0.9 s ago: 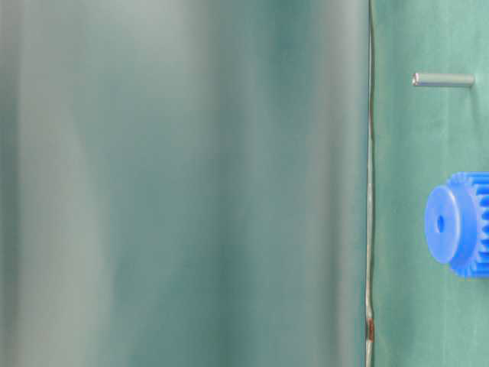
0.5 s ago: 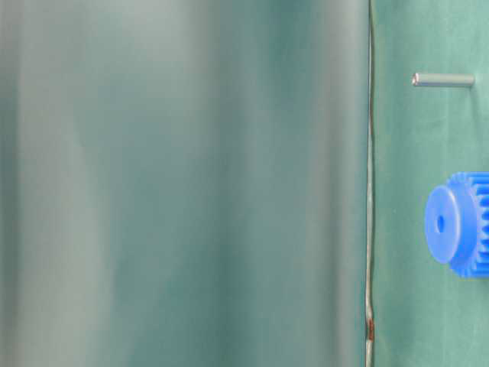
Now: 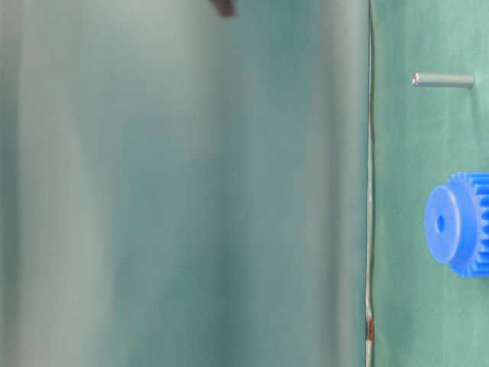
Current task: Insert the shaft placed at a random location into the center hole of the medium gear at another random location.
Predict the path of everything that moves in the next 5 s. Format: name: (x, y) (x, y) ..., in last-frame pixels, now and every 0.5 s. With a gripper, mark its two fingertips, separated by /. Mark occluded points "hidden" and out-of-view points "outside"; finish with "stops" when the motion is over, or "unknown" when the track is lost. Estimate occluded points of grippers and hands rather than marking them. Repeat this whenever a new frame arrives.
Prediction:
metal shaft: (443, 80) (443, 80) (443, 80) (442, 79) (423, 80) (376, 81) (359, 117) (365, 174) (377, 219) (403, 223) (404, 223)
black gripper: (231, 15)/(224, 15) (371, 67)/(352, 63) (426, 88)/(401, 82) (420, 87)/(410, 84) (397, 87)/(393, 85) (351, 88)/(347, 86) (333, 124)/(330, 121) (339, 182)/(335, 178) (349, 228)/(345, 224) (375, 239)/(371, 234) (377, 238)/(373, 233)

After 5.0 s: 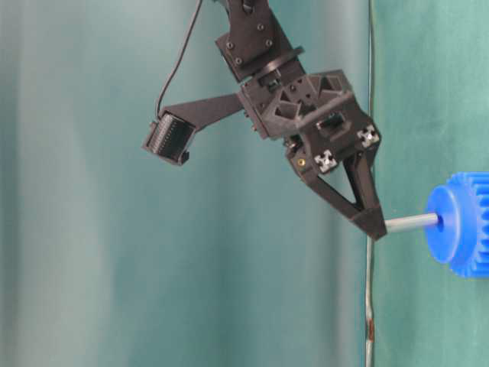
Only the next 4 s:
metal shaft: (407, 223) (368, 226) (411, 226) (421, 226) (400, 229) (422, 226) (440, 225) hidden hidden
black gripper: (379, 238)/(375, 233) (340, 238)/(336, 233) (383, 242)/(379, 238) (392, 241)/(388, 236) (372, 242)/(368, 238) (394, 239)/(390, 234) (415, 235)/(409, 231) (431, 234)/(419, 228) (443, 233)/(427, 226)

